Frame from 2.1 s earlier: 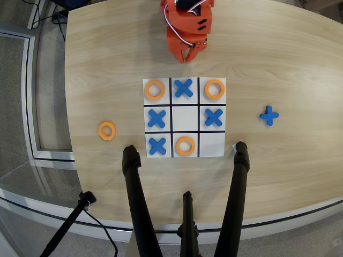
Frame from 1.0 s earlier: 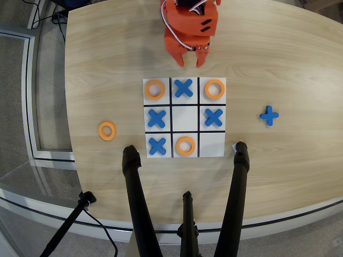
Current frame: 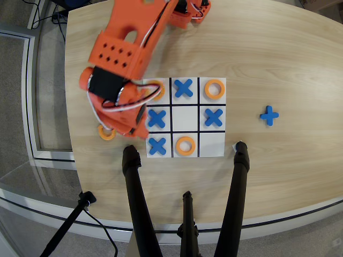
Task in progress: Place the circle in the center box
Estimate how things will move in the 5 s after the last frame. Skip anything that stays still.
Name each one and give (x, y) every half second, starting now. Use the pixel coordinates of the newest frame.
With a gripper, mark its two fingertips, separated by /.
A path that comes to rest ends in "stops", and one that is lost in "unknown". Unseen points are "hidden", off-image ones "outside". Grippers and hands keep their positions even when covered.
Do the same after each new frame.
gripper: (124, 123)/(140, 134) (106, 134)/(118, 145) (104, 135)/(115, 145) (107, 127)/(118, 137) (110, 134)/(121, 144) (111, 122)/(122, 133) (114, 133)/(124, 143) (113, 131)/(117, 135) (115, 127)/(117, 128) (116, 126)/(117, 127) (123, 139)/(124, 140)

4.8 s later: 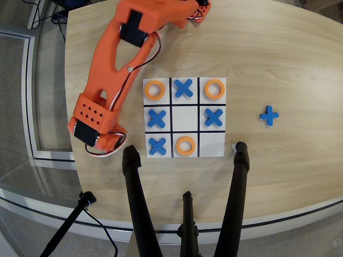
gripper: (115, 129)/(116, 130) (156, 133)/(158, 134) (195, 122)/(197, 122) (191, 119)/(193, 119) (190, 118)/(191, 119) (190, 120)/(191, 121) (190, 122)/(194, 123) (182, 127)/(191, 129) (184, 93)/(194, 95) (191, 74)/(191, 74) (190, 66)/(190, 66)

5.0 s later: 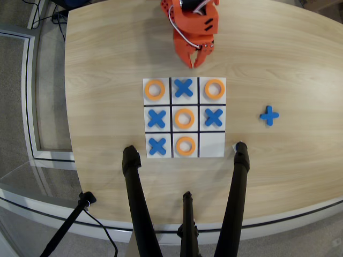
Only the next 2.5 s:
gripper: (190, 66)/(190, 66) (171, 62)/(171, 62) (133, 23)/(133, 23) (133, 14)/(133, 14) stops

